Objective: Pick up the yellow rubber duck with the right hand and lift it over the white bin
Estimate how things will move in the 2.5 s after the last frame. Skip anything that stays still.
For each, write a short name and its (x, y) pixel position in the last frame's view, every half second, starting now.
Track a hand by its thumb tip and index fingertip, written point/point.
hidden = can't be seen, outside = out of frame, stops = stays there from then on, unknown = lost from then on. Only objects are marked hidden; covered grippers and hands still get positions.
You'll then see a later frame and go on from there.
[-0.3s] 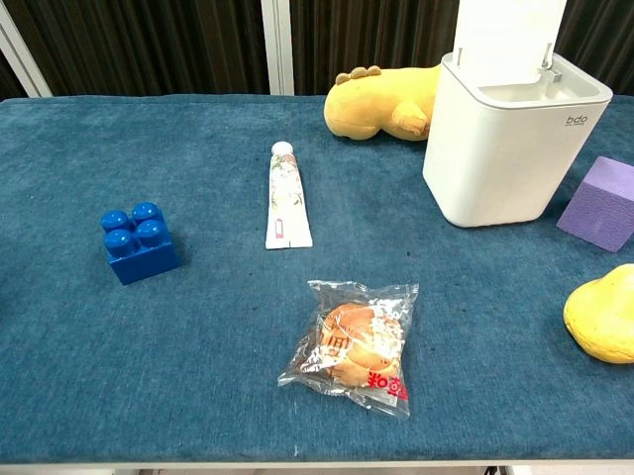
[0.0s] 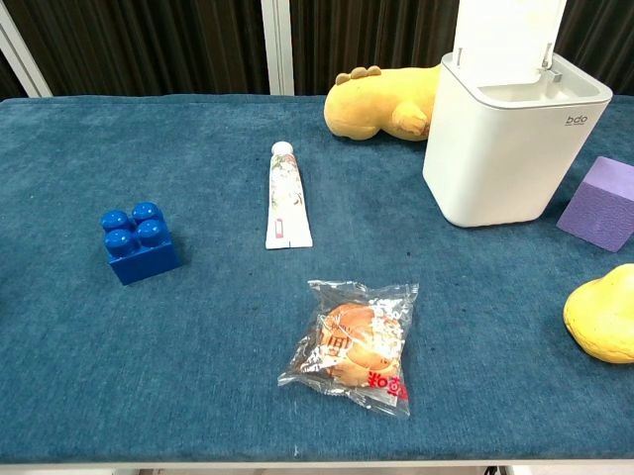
yellow pear-shaped toy: (609, 315) (603, 315) (610, 280) (627, 138) (591, 7) (574, 48)
black robot hand: outside outside (626, 329)/(567, 224) (632, 277)/(601, 192) (582, 25)/(594, 0) (572, 93)/(614, 0)

